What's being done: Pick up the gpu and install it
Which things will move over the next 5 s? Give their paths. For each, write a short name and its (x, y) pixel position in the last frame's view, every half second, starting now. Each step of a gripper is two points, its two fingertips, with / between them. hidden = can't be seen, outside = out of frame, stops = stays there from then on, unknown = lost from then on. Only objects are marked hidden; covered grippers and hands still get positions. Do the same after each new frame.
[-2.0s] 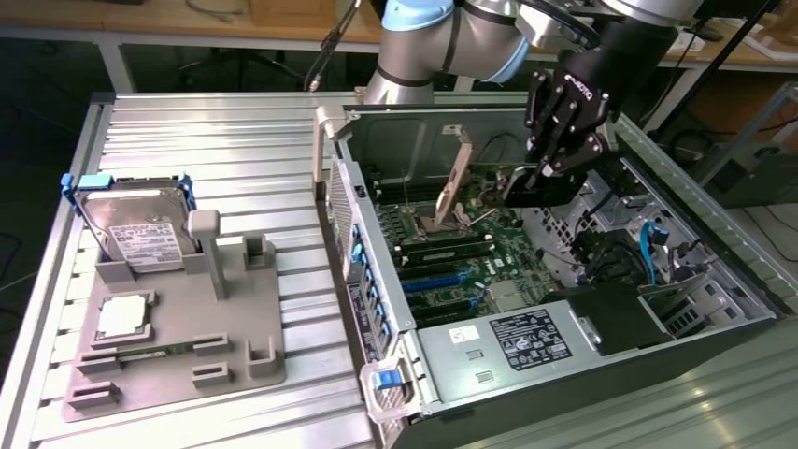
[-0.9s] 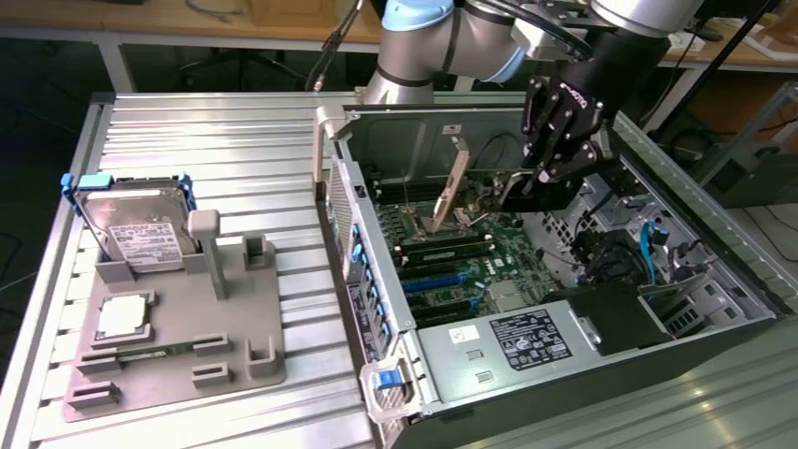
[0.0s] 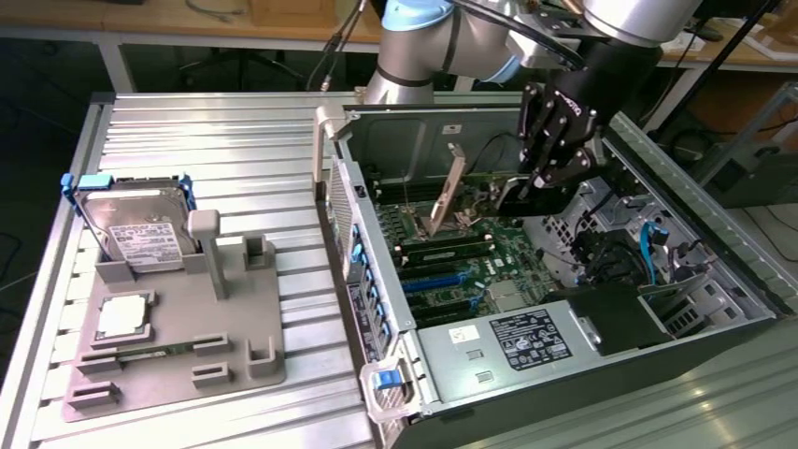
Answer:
graphics card with metal bracket: (504, 196) (502, 198) (500, 200) (497, 202) (493, 204) (490, 206) (487, 209) stops
gripper: (521, 183)/(527, 194) (519, 185)/(525, 196) (517, 187)/(523, 198) (513, 189)/(520, 200) (510, 191)/(516, 202) (508, 193)/(514, 204) (504, 196)/(510, 207) stops

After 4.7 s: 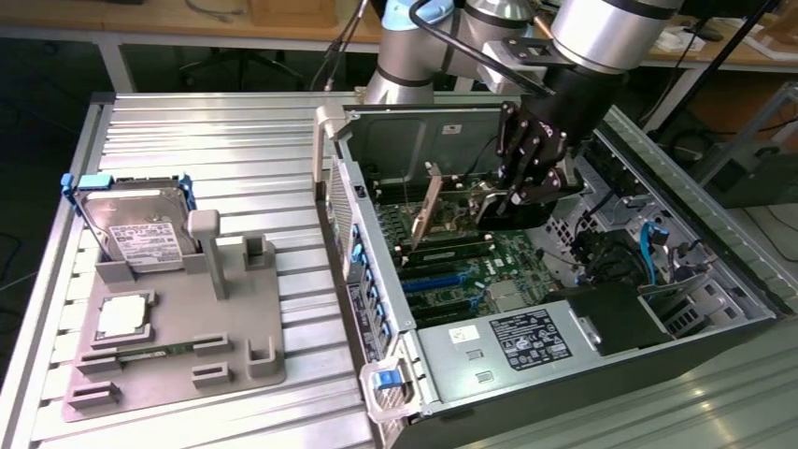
graphics card with metal bracket: (483, 211) (483, 213) (482, 216) (481, 219) (478, 224) (476, 228) (472, 233) (469, 238) (466, 241) stops
gripper: (500, 198)/(506, 210) (500, 200)/(506, 211) (500, 202)/(505, 213) (498, 207)/(503, 218) (496, 212)/(501, 223) (494, 216)/(499, 227) (490, 220)/(496, 231) (485, 226)/(491, 237) (480, 230)/(486, 241) stops

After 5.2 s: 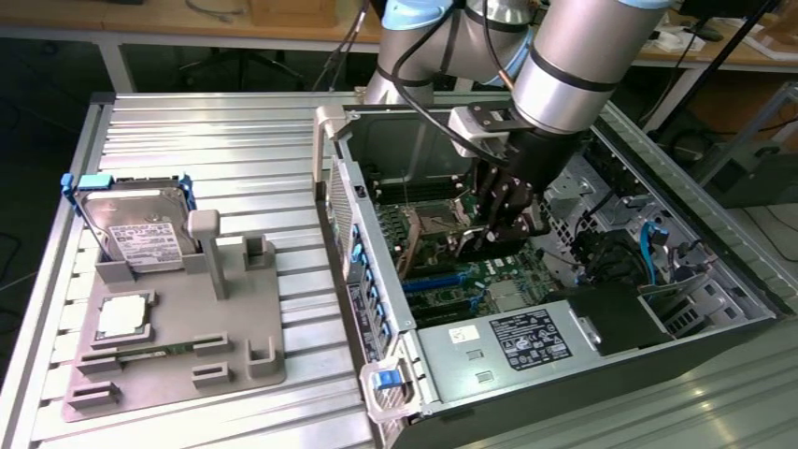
graphics card with metal bracket: (461, 246) (457, 248) (454, 250) (451, 252) (448, 253) (445, 255) (442, 256) (440, 257) (438, 258) stops
gripper: (477, 233)/(482, 244) (474, 235)/(480, 246) (469, 239)/(475, 249) (467, 240)/(472, 251) (464, 242)/(469, 253) (460, 243)/(465, 254) (456, 245)/(462, 256) (454, 246)/(459, 257) (451, 246)/(456, 257) stops

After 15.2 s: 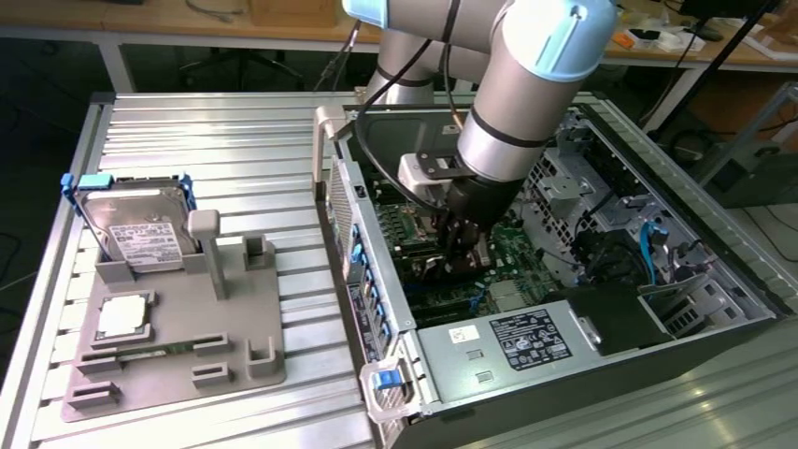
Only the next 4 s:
gripper: (435, 264)/(440, 275) (435, 264)/(440, 275) (435, 264)/(440, 275) (436, 264)/(440, 275) (436, 264)/(441, 275) (436, 264)/(441, 275) (436, 266)/(440, 277) (433, 256)/(444, 284) (436, 245)/(449, 276)

